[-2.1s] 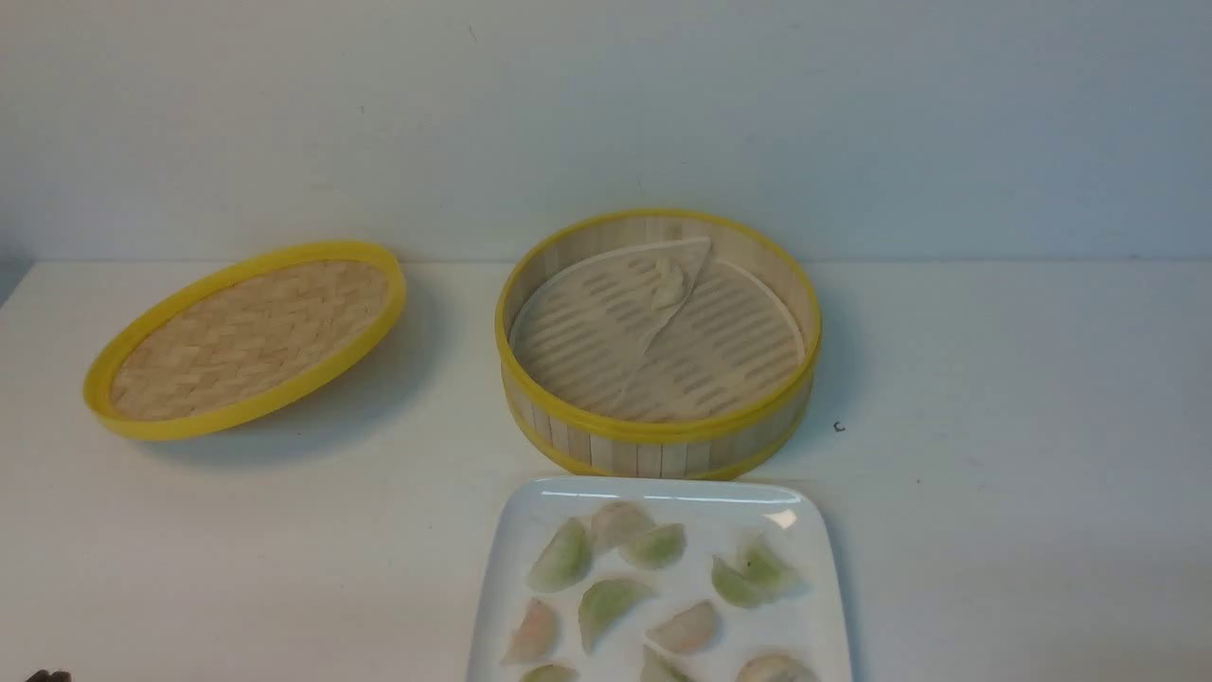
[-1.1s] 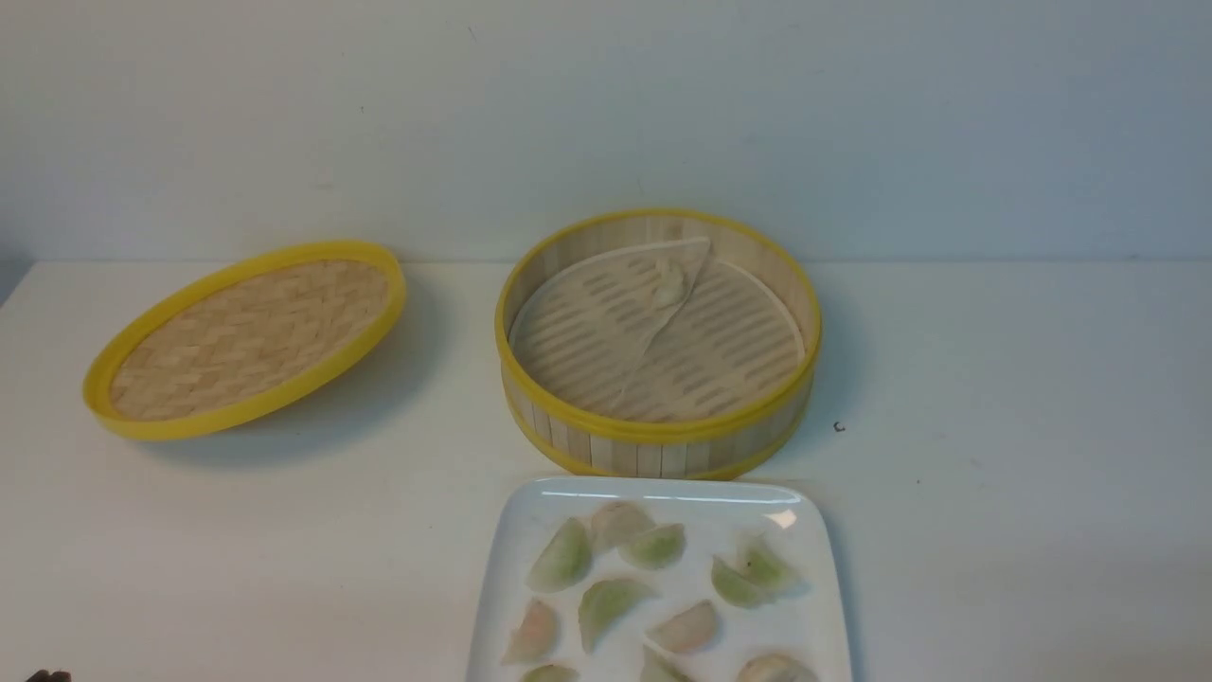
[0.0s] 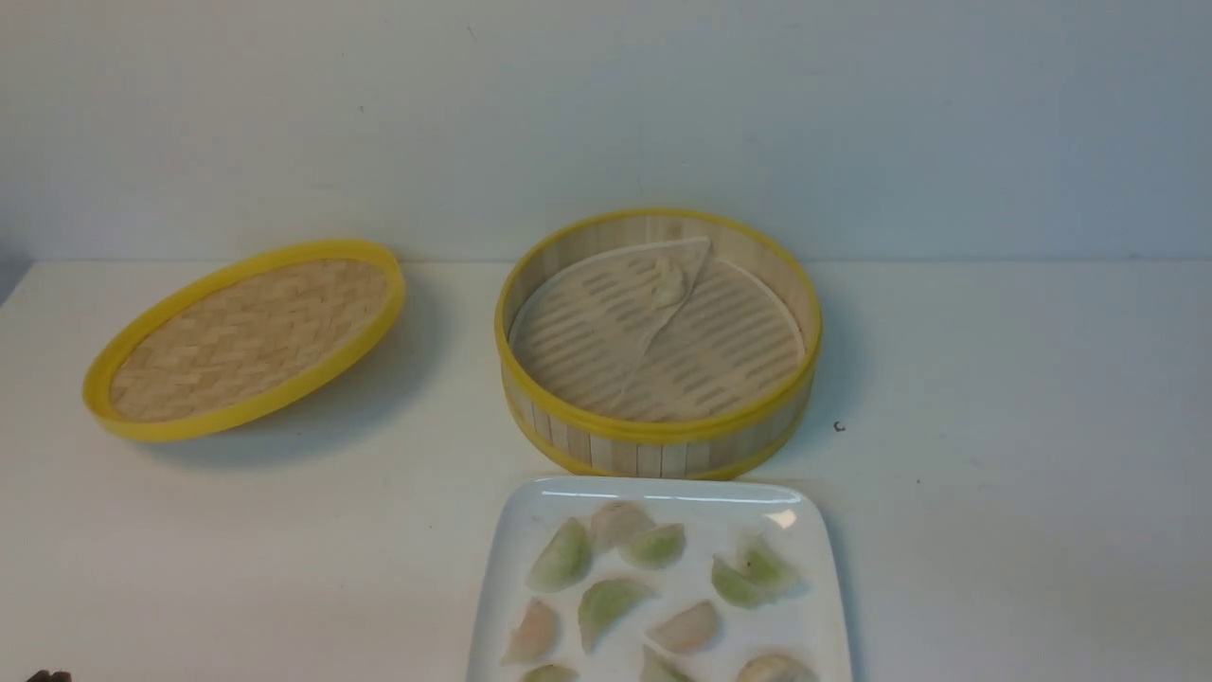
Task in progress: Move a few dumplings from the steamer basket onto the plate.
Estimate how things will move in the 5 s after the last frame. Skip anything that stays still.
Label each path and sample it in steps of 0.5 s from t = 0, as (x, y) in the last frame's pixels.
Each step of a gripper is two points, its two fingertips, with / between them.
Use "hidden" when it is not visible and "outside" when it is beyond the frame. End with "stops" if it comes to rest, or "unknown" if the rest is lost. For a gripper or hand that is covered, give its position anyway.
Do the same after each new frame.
robot's right gripper: outside outside (961, 158)/(962, 158) (759, 171)/(765, 171) (640, 249)/(688, 238) (644, 281)/(700, 264) (646, 308)/(696, 291) (679, 272)/(680, 271) (669, 250)/(672, 249) (644, 266)/(692, 242) (703, 310)/(718, 302)

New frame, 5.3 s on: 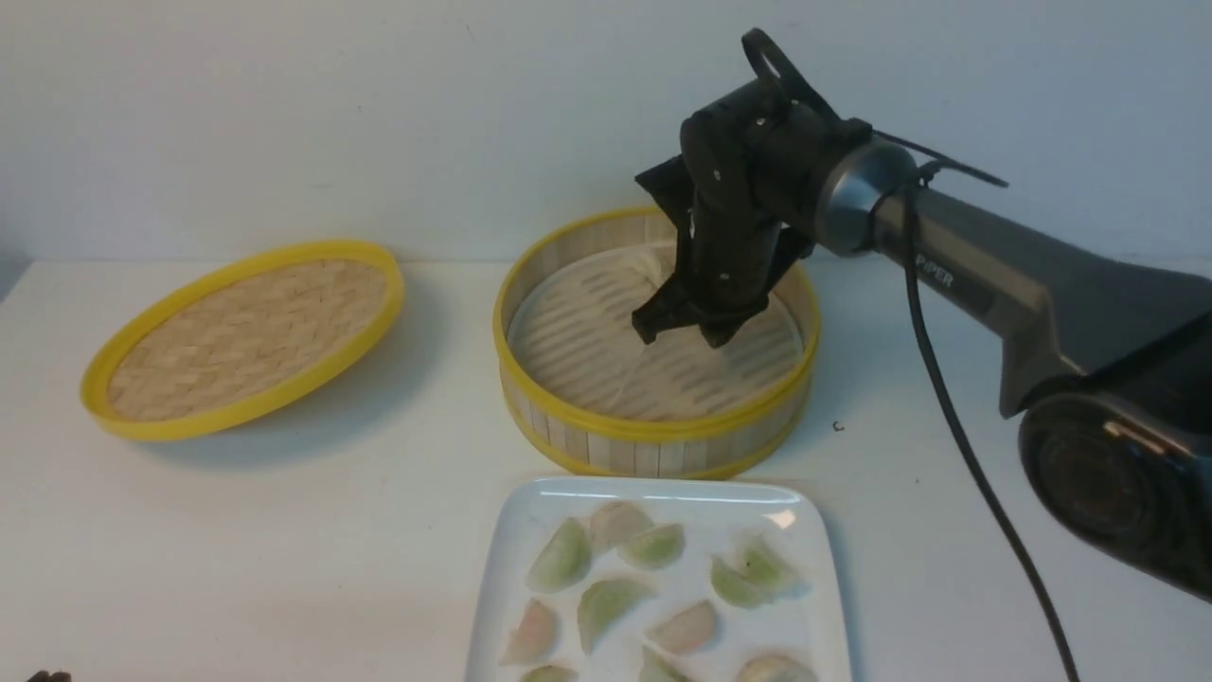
pale white dumpling: (650, 269) (651, 269) (684, 273) (688, 276) hidden hidden (693, 240) (710, 257) (681, 497) hidden hidden
yellow-rimmed bamboo steamer basket: (659, 343) (663, 343) (703, 347) stops
robot's right gripper: (714, 333)/(714, 333) (774, 381)/(774, 381) (836, 354)/(836, 354) (693, 252)/(701, 250) (665, 280)/(714, 257) (677, 291)/(693, 283) (720, 243)/(737, 234) (748, 235)/(768, 227) (705, 589)/(725, 574) outside outside

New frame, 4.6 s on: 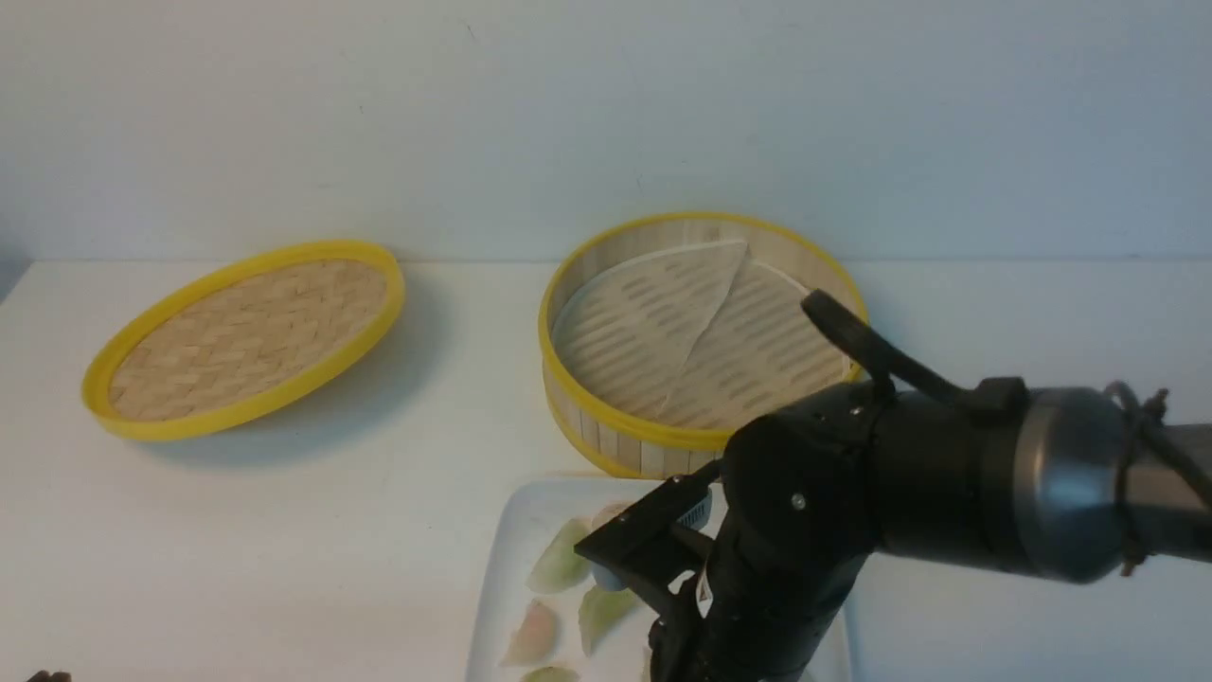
robot's right gripper: outside outside (689, 575)/(714, 552) (1028, 286)/(1028, 286) outside outside outside outside outside outside outside

